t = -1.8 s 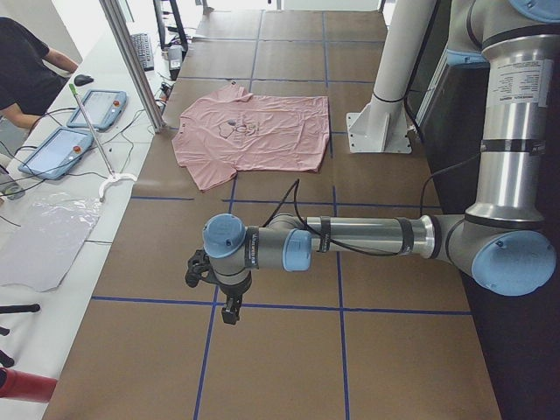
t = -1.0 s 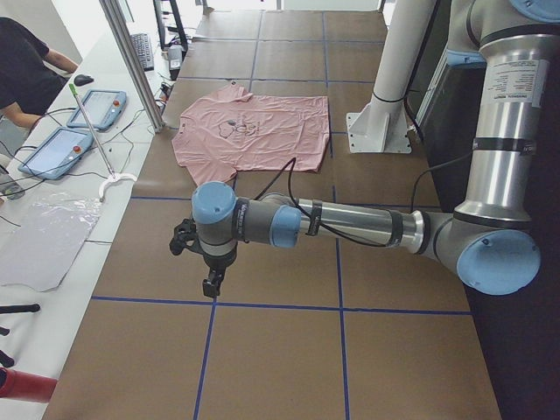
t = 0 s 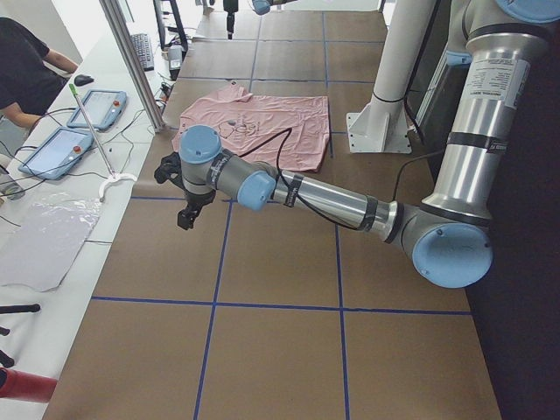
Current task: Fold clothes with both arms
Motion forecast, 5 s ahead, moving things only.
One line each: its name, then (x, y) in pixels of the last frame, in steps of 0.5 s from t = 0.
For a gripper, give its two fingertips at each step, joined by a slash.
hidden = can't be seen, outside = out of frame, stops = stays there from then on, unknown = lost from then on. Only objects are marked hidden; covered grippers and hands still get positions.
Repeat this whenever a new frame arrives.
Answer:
robot's left gripper: (191, 225)/(209, 202) (194, 213)/(208, 189) (195, 209)/(208, 185) (195, 209)/(208, 185) (196, 208)/(209, 184) (196, 208)/(209, 184) (196, 208)/(209, 184) (197, 209)/(210, 185) (197, 208)/(210, 184) (201, 199)/(211, 175) (214, 185)/(219, 164)
robot's right gripper: (231, 41)/(233, 35) (230, 75)/(233, 68) (234, 82)/(235, 74) (232, 85)/(233, 77) (234, 88)/(235, 80) (233, 86)/(233, 84) (230, 86)/(230, 86) (230, 102)/(230, 101) (228, 106)/(227, 104) (228, 105)/(229, 99) (239, 87)/(242, 79)

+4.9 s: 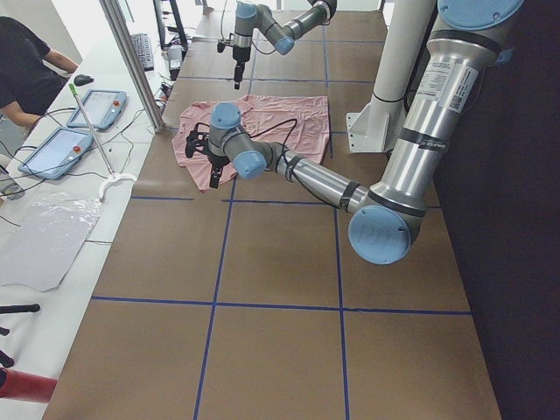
robot's left gripper: (214, 186)/(219, 165) (203, 184)/(207, 167) (199, 191)/(202, 175) (199, 194)/(203, 179) (199, 193)/(202, 182) (201, 181)/(201, 181) (204, 142)/(204, 142) (207, 130)/(207, 130) (211, 131)/(211, 120) (224, 138)/(224, 120) (251, 150)/(252, 131)
robot's right gripper: (238, 91)/(240, 83) (246, 70)/(249, 61) (247, 67)/(250, 58) (247, 68)/(250, 59) (247, 68)/(250, 59) (247, 68)/(250, 60) (248, 69)/(250, 60) (249, 70)/(252, 61) (250, 72)/(252, 63) (257, 76)/(259, 68) (289, 83)/(292, 75)

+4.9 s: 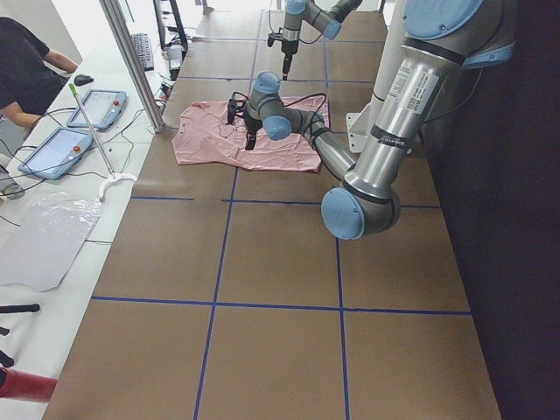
robot's left gripper: (247, 149)/(248, 131) (260, 155)/(262, 135) (260, 154)/(262, 135) (260, 152)/(262, 133) (260, 152)/(262, 133) (260, 152)/(262, 133) (260, 152)/(262, 133) (283, 160)/(279, 141) (323, 168)/(314, 153) (334, 171)/(324, 157) (332, 171)/(323, 157)
robot's right gripper: (285, 81)/(287, 73) (312, 96)/(314, 87) (320, 100)/(321, 90) (325, 102)/(326, 93) (326, 103)/(326, 94) (327, 102)/(327, 98) (326, 100)/(326, 99) (323, 96)/(323, 96) stops

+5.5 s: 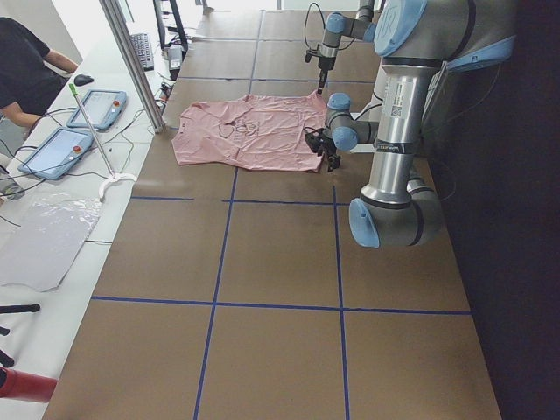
robot's left gripper: (329, 171)/(320, 157) (326, 170)/(316, 156) (324, 170)/(314, 157) (323, 169)/(314, 157) (321, 169)/(315, 160) (318, 162)/(318, 162) (320, 158)/(320, 158) (325, 147)/(325, 146) (328, 141)/(328, 141) (312, 139)/(312, 139) (267, 148)/(266, 148)
robot's right gripper: (320, 94)/(320, 94) (320, 94)/(320, 94) (320, 94)/(320, 94) (320, 94)/(320, 94) (320, 94)/(320, 94) (319, 93)/(319, 93) (320, 84)/(320, 84) (340, 80)/(340, 80) (344, 78)/(344, 78) (308, 78)/(308, 78) (273, 74)/(273, 74)

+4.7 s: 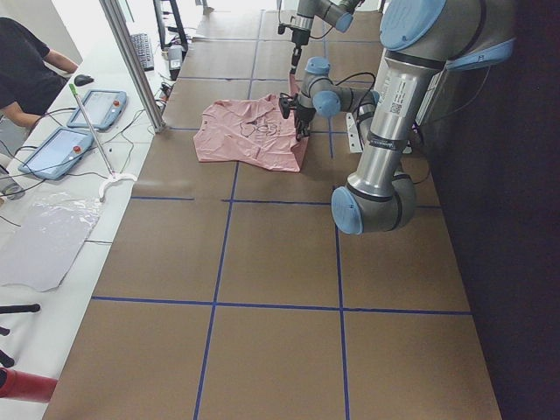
pink T-shirt: (253, 132) (245, 132) (240, 132) stops
robot's left gripper: (298, 141)/(298, 141) (254, 149)/(254, 149) (227, 148)/(227, 148) (221, 153)/(221, 153) (220, 153)/(220, 153) (219, 156)/(218, 152) (219, 157)/(215, 142) (218, 157)/(214, 142) (217, 153)/(214, 138) (218, 147)/(214, 131) (218, 146)/(215, 130)
robot's right gripper: (294, 75)/(294, 75) (264, 77)/(264, 77) (237, 81)/(237, 81) (218, 82)/(218, 82) (213, 84)/(213, 84) (215, 85)/(215, 85) (215, 86)/(219, 83) (213, 84)/(221, 78) (244, 90)/(252, 84) (274, 98)/(281, 91) (276, 101)/(281, 93)

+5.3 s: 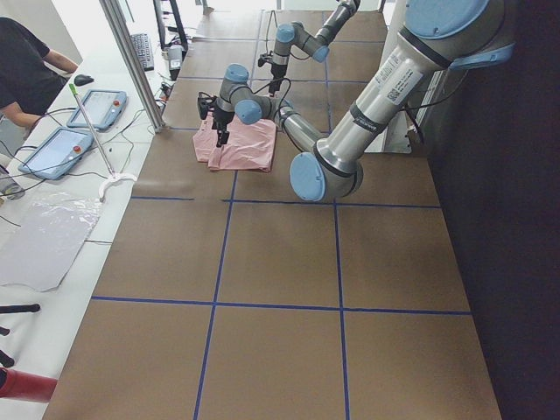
pink T-shirt: (237, 133) (237, 133) (237, 133) (247, 129) (269, 120) (296, 110) (302, 108) stops
robot's left gripper: (219, 147)/(215, 131) (219, 150)/(215, 134) (219, 150)/(215, 134) (219, 149)/(215, 133) (220, 146)/(216, 129) (226, 141)/(222, 124) (265, 143)/(257, 128) (290, 146)/(280, 134) (301, 148)/(291, 136) (307, 148)/(297, 137) (304, 145)/(301, 142)
robot's right gripper: (273, 99)/(278, 92) (275, 100)/(276, 97) (277, 98)/(277, 98) (285, 93)/(285, 93) (326, 82)/(326, 82) (352, 80)/(352, 79) (320, 78)/(326, 72) (294, 66)/(299, 61) (287, 69)/(293, 63) stops

